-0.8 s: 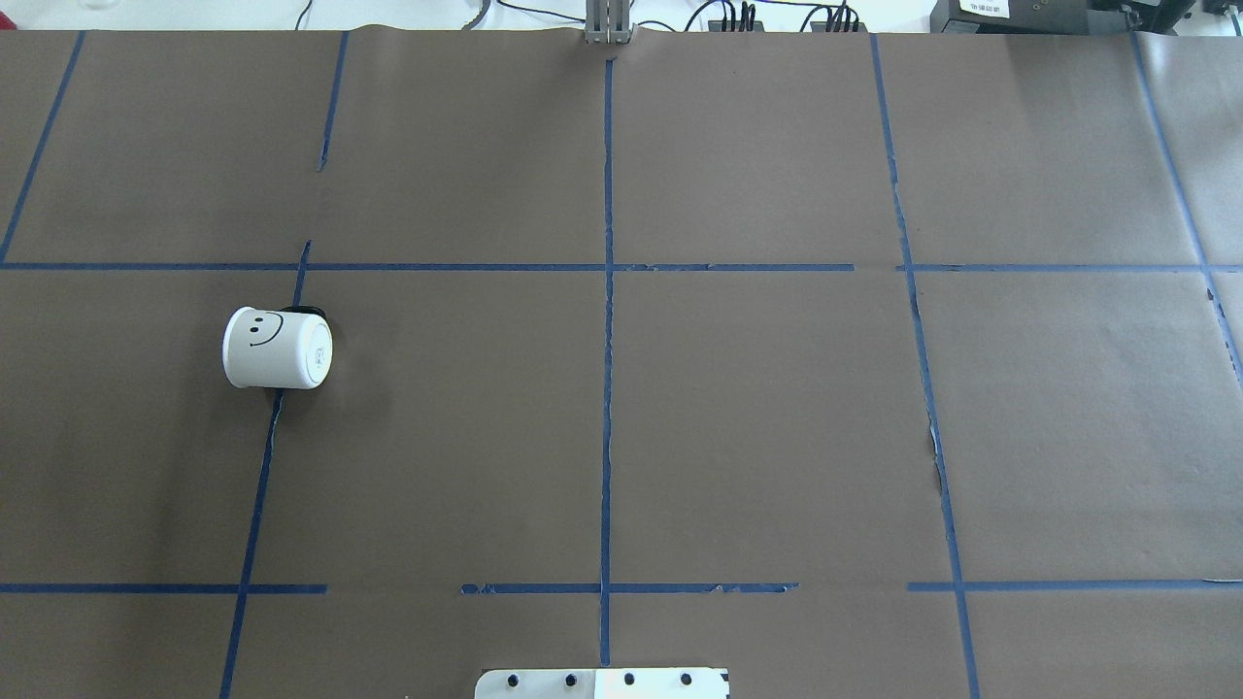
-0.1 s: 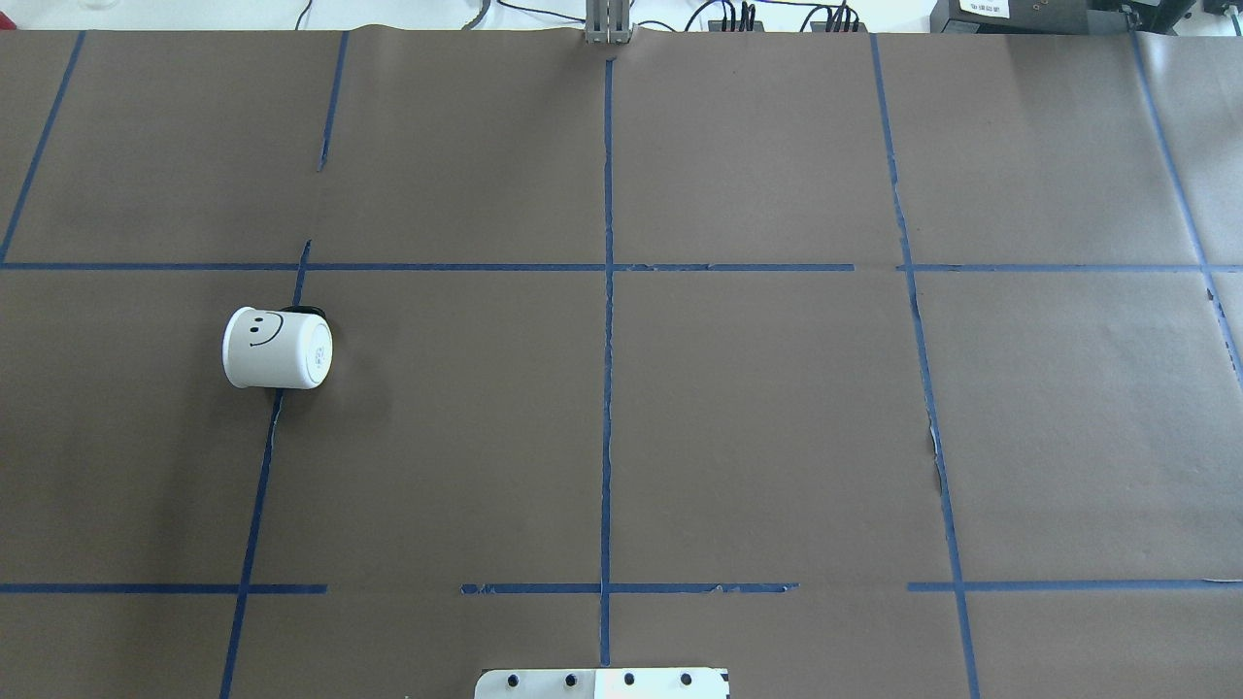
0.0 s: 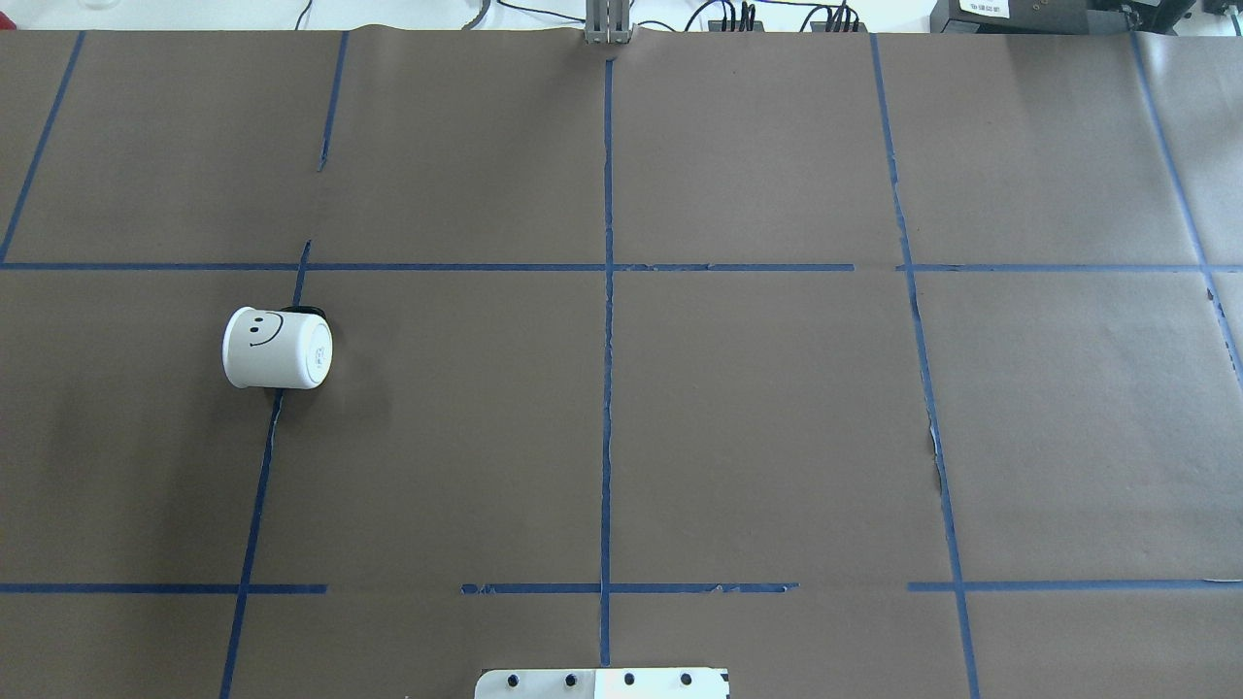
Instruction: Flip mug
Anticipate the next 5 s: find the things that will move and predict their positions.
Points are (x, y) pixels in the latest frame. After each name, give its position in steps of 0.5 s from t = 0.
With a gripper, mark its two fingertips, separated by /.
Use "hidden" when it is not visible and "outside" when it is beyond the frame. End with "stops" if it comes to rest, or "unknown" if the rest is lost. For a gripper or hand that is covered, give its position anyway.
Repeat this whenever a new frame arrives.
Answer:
white smiley mug: (278, 348) (278, 348) (278, 348) (278, 348) (278, 348) (282, 347) (317, 329) (371, 289) (454, 290) (514, 311) (556, 337)
robot's left gripper: outside outside (108, 286)/(158, 274) (158, 301)/(190, 287) (229, 319)/(258, 308) (267, 338)/(292, 327) (315, 324)/(319, 321) (373, 273)/(375, 271) (461, 250)/(464, 247) (567, 308)/(571, 306) (616, 342)/(621, 340)

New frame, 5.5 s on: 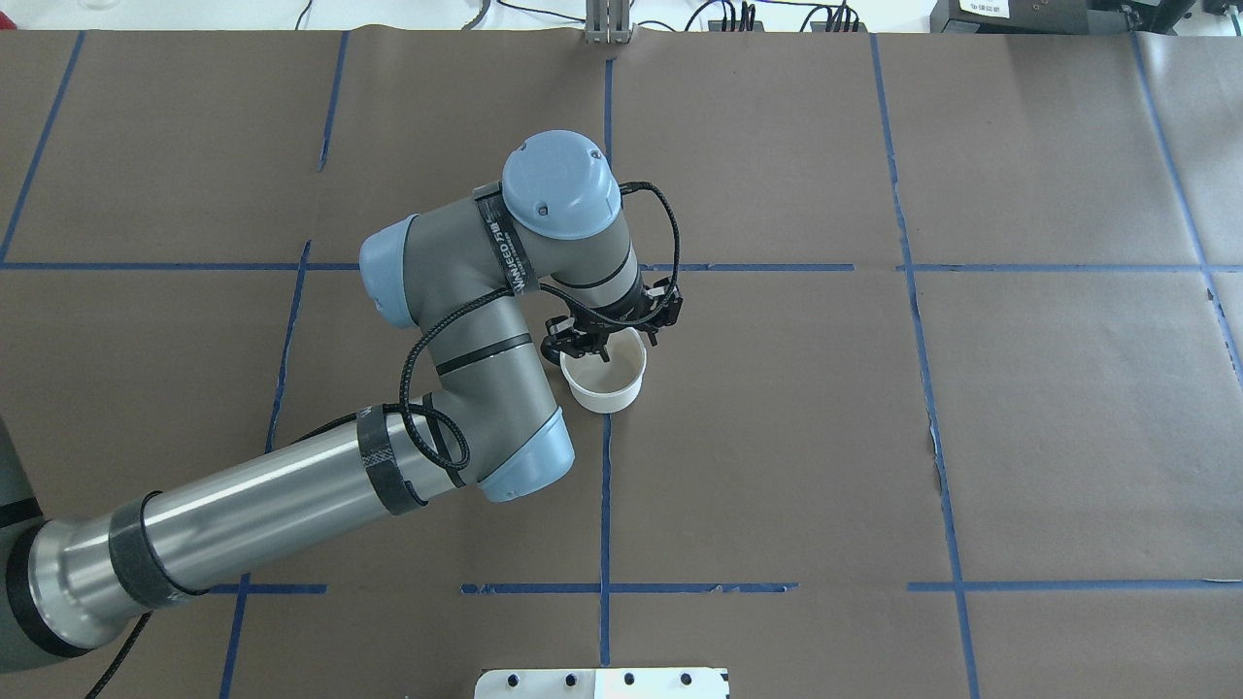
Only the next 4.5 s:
robot's left gripper: (609, 354)/(646, 342) (530, 293)/(607, 273) (249, 184)/(327, 191) outside outside outside outside stops

